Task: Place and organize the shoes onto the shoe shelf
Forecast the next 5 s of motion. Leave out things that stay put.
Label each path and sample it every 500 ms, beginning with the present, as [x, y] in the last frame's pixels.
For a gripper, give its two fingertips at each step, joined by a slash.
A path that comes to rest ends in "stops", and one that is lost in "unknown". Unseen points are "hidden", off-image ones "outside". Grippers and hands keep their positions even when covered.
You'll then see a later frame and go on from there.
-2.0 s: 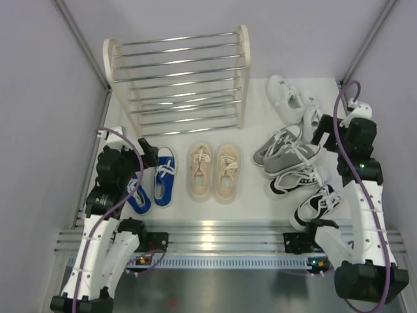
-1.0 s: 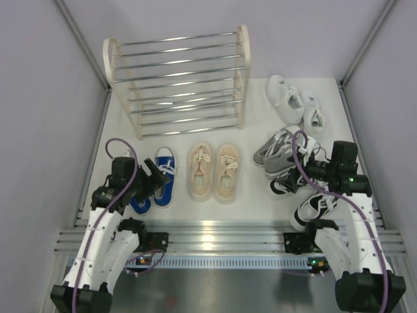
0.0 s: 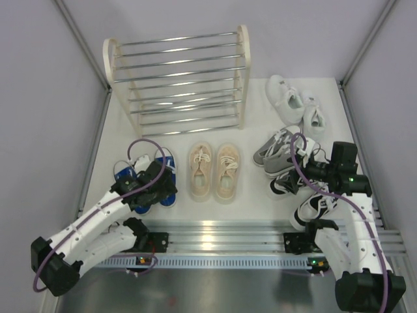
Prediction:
robot's left gripper: [154, 199]/[172, 190] [158, 201]/[173, 194] [158, 199]/[169, 193] [161, 196]/[166, 193] [157, 182]/[162, 180] [157, 181]/[161, 179] [167, 189]/[171, 188] [155, 189]/[174, 178] [138, 195]/[155, 180] [139, 198]/[154, 184] [145, 191]/[147, 189]

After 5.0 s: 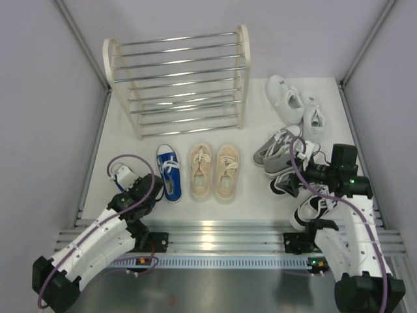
blue sneaker: [132, 188] [135, 186] [140, 179] [147, 167] [153, 154] [151, 138] [154, 126] [153, 116] [152, 115] [153, 113] [154, 110]
robot's left gripper: [146, 190]/[147, 189] [149, 191]/[149, 191] [147, 170]/[147, 170] [154, 166]/[154, 166] [159, 156]/[159, 156] [159, 141]/[159, 141] [161, 131]/[161, 131] [157, 127]/[157, 127] [158, 128]/[158, 128] [158, 120]/[158, 120] [156, 120]/[157, 120]

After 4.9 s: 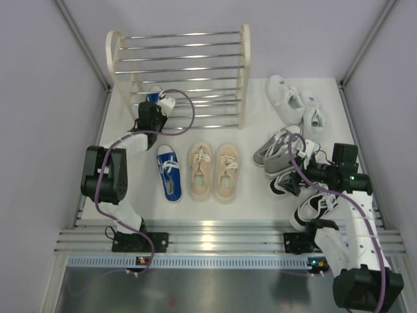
blue sneaker: [169, 173] [169, 173] [169, 173] [169, 173] [169, 173] [169, 173] [171, 173] [171, 173] [171, 173] [172, 172] [173, 163]
robot's left gripper: [158, 120]/[158, 120] [150, 113]/[160, 117] [143, 113]/[158, 117] [139, 136]/[157, 131] [152, 180]/[163, 172] [163, 191]/[174, 183] [163, 192]/[175, 186] [166, 190]/[177, 187] [167, 192]/[180, 189] [173, 189]/[174, 189] [174, 180]/[176, 180]

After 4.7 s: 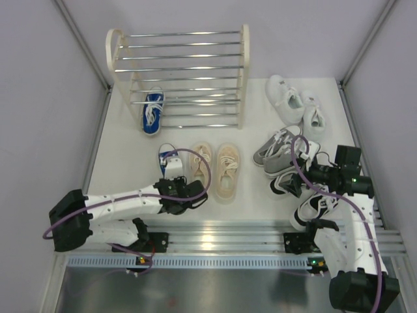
blue sneaker: [172, 172] [173, 155] [175, 139] [177, 124] [173, 114] [176, 109] [176, 106] [175, 104] [173, 104] [170, 105] [169, 105]
robot's left gripper: [172, 186]/[174, 186] [176, 173]/[177, 173] [173, 155]/[174, 155] [175, 139]/[176, 139] [170, 129]/[171, 129] [174, 122]/[175, 122] [172, 118]/[173, 118] [173, 118]/[173, 118] [171, 118]/[172, 118] stops

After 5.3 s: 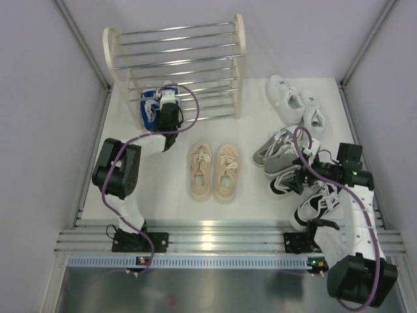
robot's left gripper: [168, 118]/[169, 118] [167, 117]/[168, 117] [166, 118]/[167, 118] [153, 109]/[170, 107] [151, 121]/[170, 117] [157, 145]/[177, 142] [171, 176]/[184, 171] [182, 187]/[199, 184] [181, 186]/[197, 182] [186, 186]/[198, 183] [193, 184]/[194, 183]

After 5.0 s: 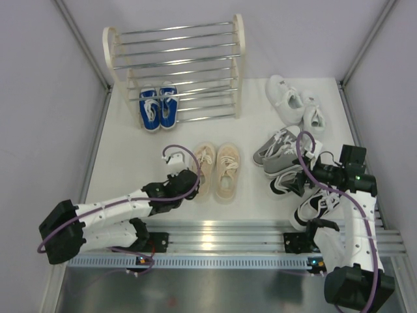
beige sneaker: [203, 171] [202, 166] [201, 160] [198, 152] [198, 136] [199, 121] [199, 110] [199, 103] [200, 100] stops
robot's left gripper: [193, 183]/[193, 183] [188, 178]/[188, 178] [188, 167]/[188, 167] [187, 156]/[187, 156] [186, 136]/[186, 136] [190, 123]/[190, 123] [191, 114]/[191, 114] [191, 107]/[191, 107] [193, 105]/[193, 105] [192, 107]/[198, 101] [189, 107]/[198, 97]

